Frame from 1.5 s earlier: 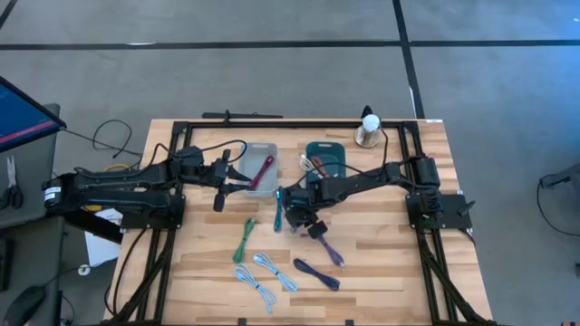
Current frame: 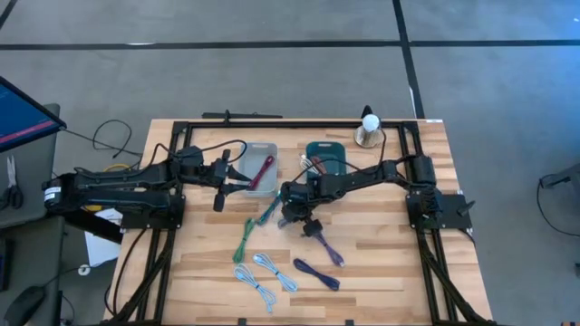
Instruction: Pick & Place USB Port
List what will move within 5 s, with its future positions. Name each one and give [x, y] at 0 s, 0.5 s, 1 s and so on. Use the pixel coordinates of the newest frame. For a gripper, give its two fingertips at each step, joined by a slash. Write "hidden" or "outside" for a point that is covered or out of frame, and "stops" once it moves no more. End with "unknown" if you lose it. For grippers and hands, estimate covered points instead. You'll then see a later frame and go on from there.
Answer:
gray coiled cable: [292, 217] [277, 199] [263, 180] [264, 178] [263, 182] [261, 188] stops
robot's left gripper: [251, 181]/[251, 187] [251, 179]/[251, 185] [251, 176]/[251, 182] [253, 177]/[253, 183] [260, 179]/[260, 184] [260, 177]/[260, 183] [259, 172]/[259, 178] [259, 172]/[259, 178] [259, 179]/[259, 185] [259, 185]/[259, 190] [265, 200]/[266, 205]
robot's right gripper: [290, 217]/[290, 217] [277, 202]/[277, 202] [267, 179]/[267, 179] [267, 174]/[267, 174] [262, 175]/[262, 175] [271, 170]/[271, 170] [308, 183]/[308, 183] [321, 182]/[321, 182] [334, 181]/[334, 181] [347, 182]/[347, 182] [359, 178]/[359, 178]

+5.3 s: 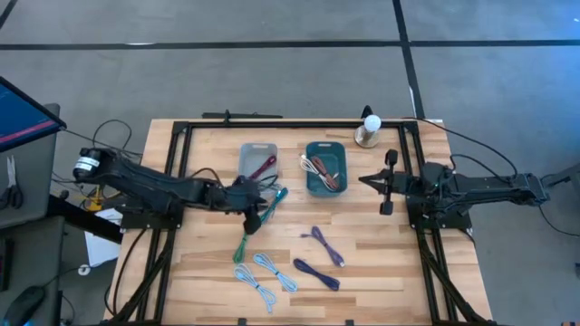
teal coiled cable: [272, 206] [272, 206] [272, 206] [272, 206] [273, 208] [277, 211] [280, 209] [281, 184] [270, 163] [264, 165] [263, 168]
robot's left gripper: [266, 202]/[268, 206] [257, 205]/[258, 207] [267, 211]/[269, 213] [264, 211]/[269, 218] [263, 209]/[269, 217] [264, 215]/[265, 217] [272, 217]/[272, 217] [270, 191]/[270, 191] [259, 169]/[259, 169] [256, 174]/[256, 175] [255, 174]/[256, 175]

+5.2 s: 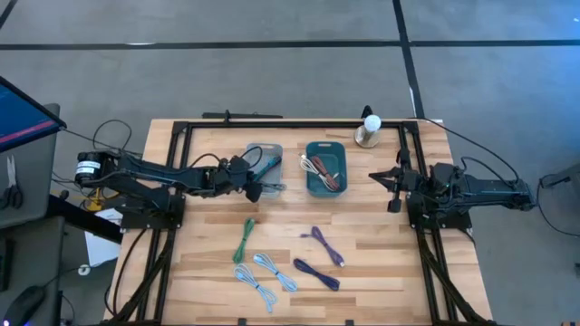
robot's left gripper: [254, 173]/[257, 176] [262, 178]/[263, 182] [253, 195]/[254, 197] [243, 198]/[243, 198] [228, 220]/[228, 220] [229, 223]/[229, 223] [220, 227]/[225, 229] [234, 229]/[242, 232] [238, 232]/[248, 235] [246, 234]/[254, 237] [248, 235]/[250, 236]

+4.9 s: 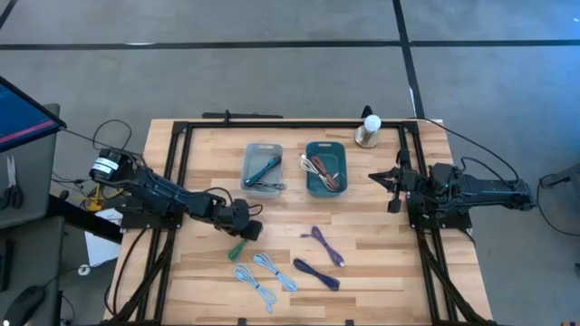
green coiled cable: [244, 243] [248, 239] [264, 220] [277, 195] [281, 167] [290, 160] [295, 159] [296, 160] [296, 162] [297, 164] [310, 162]
robot's left gripper: [247, 235]/[251, 236] [254, 233]/[254, 233] [270, 215]/[270, 215] [280, 192]/[281, 192] [286, 161]/[286, 162] [295, 156]/[295, 156] [298, 154]/[298, 154] [298, 156]/[298, 156] [299, 160]/[299, 161] stops
robot's right gripper: [368, 175]/[368, 175] [368, 175]/[368, 175] [368, 176]/[368, 176] [366, 174]/[366, 174] [350, 165]/[350, 165] [333, 163]/[334, 156] [302, 173]/[304, 164] [289, 177]/[290, 167] [289, 174]/[290, 168] [289, 171]/[289, 171] [290, 172]/[290, 172]

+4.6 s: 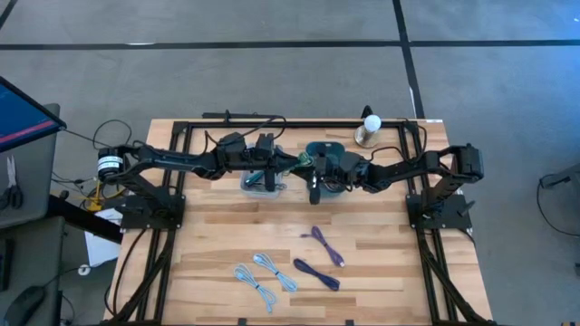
green coiled cable: [297, 164] [313, 161] [330, 158] [333, 160] [328, 164] [324, 169] [321, 171] stops
robot's left gripper: [300, 161]/[300, 162] [299, 157]/[300, 163] [288, 155]/[288, 162] [275, 152]/[275, 158] [264, 142]/[266, 148] [264, 143]/[266, 149] [264, 144]/[266, 150] [264, 145]/[266, 151] [264, 145]/[266, 150] [264, 147]/[265, 152] [242, 161]/[242, 167]
robot's right gripper: [289, 171]/[289, 171] [290, 172]/[290, 172] [317, 159]/[317, 159] [332, 165]/[332, 165] [329, 176]/[329, 176] [328, 181]/[328, 179] [326, 171]/[328, 168] [321, 186]/[321, 183] [321, 187]/[321, 184] [311, 178]/[311, 174] [334, 185]/[334, 181]

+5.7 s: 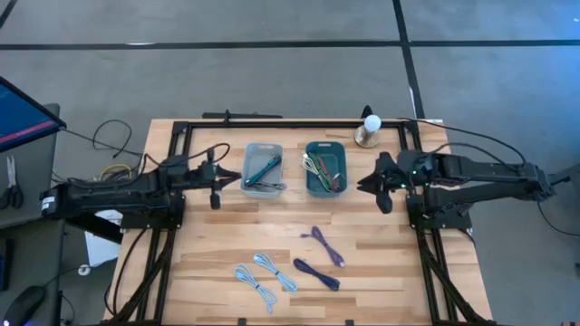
purple coiled cable: [326, 246] [326, 246] [326, 246] [326, 246] [326, 246] [326, 246] [326, 246] [327, 246] [324, 241] [320, 207] [323, 172]
robot's left gripper: [242, 175]/[242, 176] [233, 168]/[233, 168] [234, 179]/[234, 180] stops
robot's right gripper: [357, 188]/[357, 184] [354, 196]/[355, 192] [344, 192]/[345, 188] [324, 205]/[324, 201] [315, 231]/[316, 227] [325, 248]/[328, 244] [329, 256]/[332, 252] [326, 254]/[331, 247] [330, 250]/[330, 249] [320, 216]/[320, 216] [326, 173]/[326, 173]

